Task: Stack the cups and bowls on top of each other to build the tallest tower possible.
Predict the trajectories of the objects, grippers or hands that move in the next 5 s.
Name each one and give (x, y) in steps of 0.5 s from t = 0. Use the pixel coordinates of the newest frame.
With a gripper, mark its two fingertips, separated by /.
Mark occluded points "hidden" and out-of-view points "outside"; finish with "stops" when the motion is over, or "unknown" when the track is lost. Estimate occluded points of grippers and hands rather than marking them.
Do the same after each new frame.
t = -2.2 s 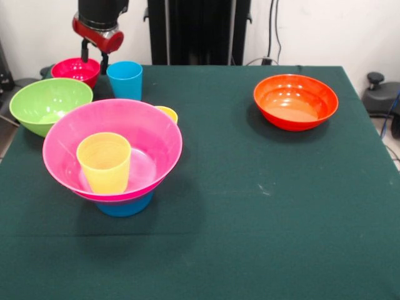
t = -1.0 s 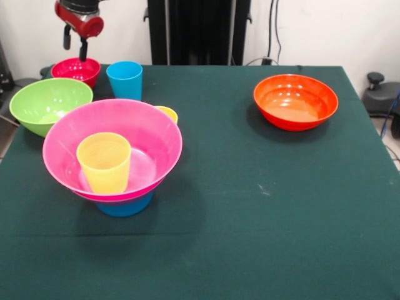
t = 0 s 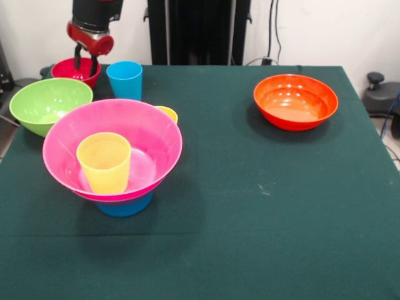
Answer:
small red bowl: (76, 75) (88, 75) stops
light blue cup: (125, 82) (125, 82) (125, 82) (125, 82) (125, 82) (125, 82) (125, 82) (125, 82) (130, 82) (144, 84) (156, 91)
gripper: (93, 79)/(82, 71) (106, 82)/(94, 74) (108, 80)/(96, 73) (107, 79)/(95, 71) (96, 68)/(84, 60) (87, 57)/(75, 48) (85, 60)/(73, 53) (92, 68)/(78, 62) (109, 70)/(94, 65) (127, 72)/(110, 67) (124, 67)/(108, 62)

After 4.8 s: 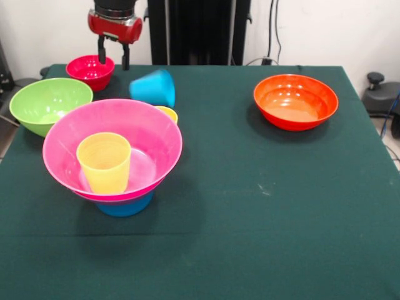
small red bowl: (90, 73) (90, 73) (90, 73) (90, 73) (90, 73) (90, 73) (90, 73) (88, 72) (82, 50) (80, 25) (83, 28)
light blue cup: (154, 89) (159, 94) (159, 98) stops
gripper: (127, 71)/(110, 66) (120, 64)/(104, 59) (117, 62)/(102, 57) (122, 70)/(107, 65) (129, 74)/(113, 70) (129, 80)/(113, 77) (129, 85)/(113, 82) (115, 81)/(113, 81) (104, 53)/(104, 53) (102, 33)/(102, 33) (114, 36)/(114, 36)

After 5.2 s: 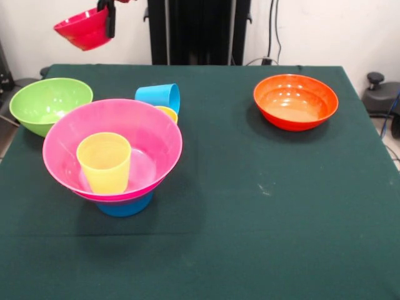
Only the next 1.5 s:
small red bowl: (84, 29) (53, 22) (14, 47) (32, 92)
gripper: (109, 38)/(109, 38) (81, 34)/(81, 34) (40, 52)/(40, 52) (58, 105)/(58, 105)

